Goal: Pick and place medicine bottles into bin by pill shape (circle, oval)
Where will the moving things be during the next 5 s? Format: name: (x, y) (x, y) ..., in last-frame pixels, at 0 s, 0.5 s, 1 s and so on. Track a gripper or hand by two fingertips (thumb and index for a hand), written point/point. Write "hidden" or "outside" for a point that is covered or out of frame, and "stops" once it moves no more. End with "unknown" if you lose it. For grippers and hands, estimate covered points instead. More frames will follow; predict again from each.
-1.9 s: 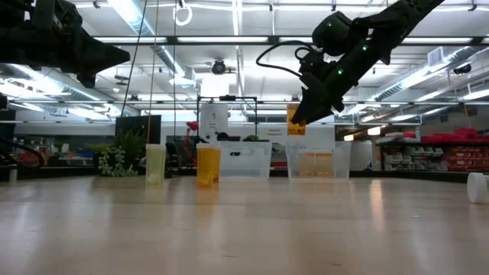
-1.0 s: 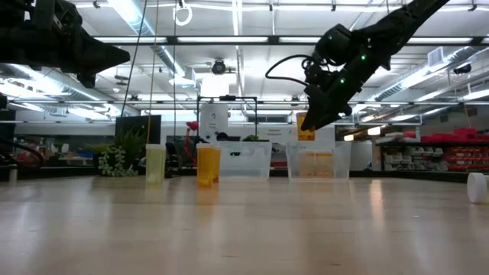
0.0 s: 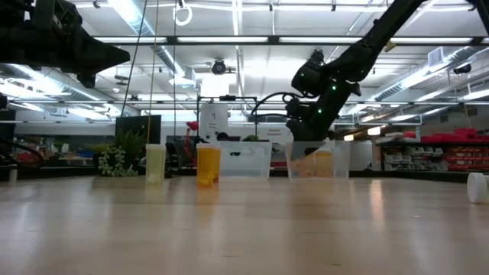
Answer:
robot's right gripper: (291, 160)/(299, 160) (296, 159)/(305, 158) (300, 164)/(310, 163) (299, 164)/(310, 164) (299, 164)/(310, 164) (299, 162)/(310, 161) (302, 155)/(312, 155) (307, 107)/(316, 110) (307, 92)/(312, 99) (332, 79)/(330, 92) (421, 113)/(409, 127)

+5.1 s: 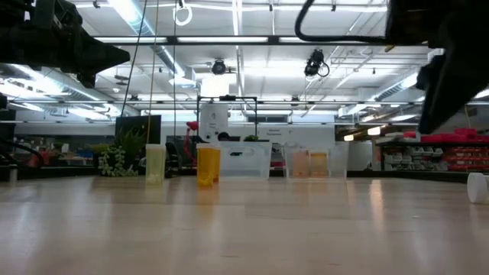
pale yellow pill bottle with white cap: (484, 188) (484, 188) (484, 188) (484, 188) (482, 187) (465, 176) (407, 158) (341, 141) (295, 124) (271, 100) (247, 68)
robot's left gripper: (130, 60)/(129, 58) (130, 60)/(129, 58) (130, 60)/(129, 58) (130, 60)/(129, 58) (130, 60)/(129, 58) (130, 60)/(129, 58) (130, 60)/(129, 58) (130, 59)/(129, 58) (130, 59)/(129, 58) (130, 55)/(130, 54) (131, 43)/(131, 42)
robot's right gripper: (438, 119)/(425, 133) outside/(487, 164) outside outside outside (478, 188)/(473, 187) (387, 149)/(387, 150) (326, 142)/(328, 143) (291, 130)/(291, 132) (265, 101)/(264, 104) (241, 73)/(241, 77)

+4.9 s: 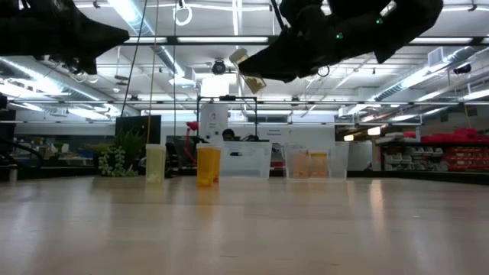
pale yellow pill bottle with white cap: (248, 70) (242, 58) (240, 45) (237, 31) (235, 21) (233, 24) (233, 27) (234, 37) (233, 55) stops
robot's left gripper: (130, 39)/(130, 38) (145, 63)/(145, 63) (169, 73)/(169, 68) (212, 72)/(214, 65) (248, 60)/(251, 53) (250, 51)/(252, 45) (250, 48)/(252, 44) (249, 58)/(251, 54) (246, 77)/(247, 74) stops
robot's right gripper: (242, 70)/(241, 74) (236, 57)/(236, 61) (233, 35)/(234, 40) (230, 19)/(230, 25) (230, 15)/(229, 20) (229, 18)/(229, 23) (229, 23)/(229, 29) (229, 32)/(229, 39) (227, 51)/(227, 58) stops

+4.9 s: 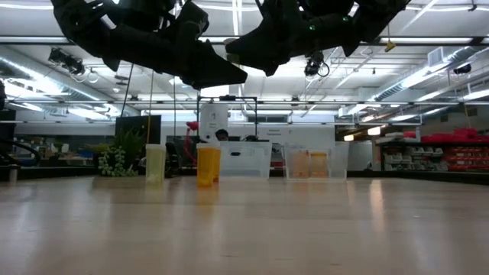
pale yellow pill bottle with white cap: (233, 58) (232, 57) (232, 57) (233, 59) (234, 66) (235, 67) (236, 69) (222, 112) (225, 122) (228, 132) (231, 142)
robot's left gripper: (244, 81)/(245, 78) (245, 80)/(246, 77) (245, 79)/(246, 76) (244, 82)/(246, 78) (227, 76)/(229, 71) (185, 84)/(184, 75) (164, 86)/(162, 76) (160, 100)/(156, 93) stops
robot's right gripper: (228, 50)/(227, 59) (227, 52)/(227, 61) (226, 52)/(226, 58) (226, 54)/(227, 60) (228, 61)/(229, 67) (229, 64)/(230, 68) (229, 64)/(231, 68) (214, 107)/(217, 110) (218, 118)/(222, 120) (221, 137)/(225, 139) (223, 145)/(226, 148)

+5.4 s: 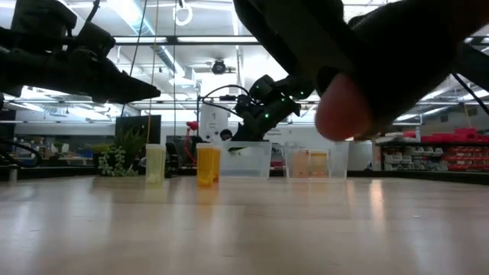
pale yellow pill bottle with white cap: (233, 150) (234, 151) (234, 147) (239, 151) (238, 145) (232, 128) (223, 111) (206, 94) (196, 89) stops
hand on the right: (363, 134)/(330, 130) (351, 157)/(320, 156) (393, 179)/(359, 191) (398, 137)/(366, 139) (379, 31)/(357, 31) outside outside outside outside outside outside
robot's left gripper: (160, 96)/(157, 93) (160, 97)/(157, 94) (160, 98)/(156, 95) (160, 95)/(157, 92) (162, 98)/(161, 93) (165, 103)/(169, 99) (188, 111)/(193, 112) (200, 119)/(206, 118) (206, 113)/(211, 110) stops
robot's right gripper: (226, 148)/(227, 150) (228, 148)/(228, 150) (229, 152)/(229, 154) (232, 154)/(233, 156) (231, 145)/(231, 147) (223, 125)/(223, 127) (217, 106)/(216, 109) (201, 89)/(199, 92) (192, 84)/(191, 86) stops

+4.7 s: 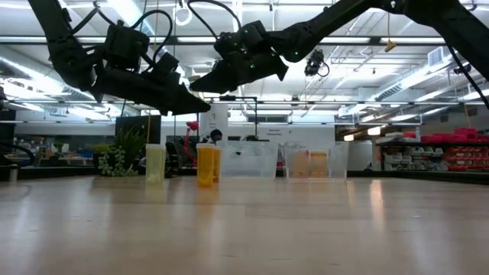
pale yellow pill bottle with white cap: (195, 89) (195, 89) (196, 97) (194, 108) (203, 110) (207, 105) (206, 107) (208, 105) (211, 102) stops
robot's left gripper: (208, 111)/(210, 109) (208, 112)/(210, 110) (206, 119)/(208, 117) (202, 131)/(203, 129) (208, 132)/(209, 130) (211, 130)/(212, 127) (209, 133)/(209, 130) (211, 130)/(212, 128) (216, 124)/(216, 121) stops
robot's right gripper: (191, 84)/(190, 87) (193, 87)/(192, 90) (197, 95)/(196, 99) (205, 107)/(204, 111) (223, 92)/(223, 99) (221, 93)/(220, 101) (217, 89)/(214, 97) (209, 91)/(207, 99) (206, 89)/(205, 96) stops

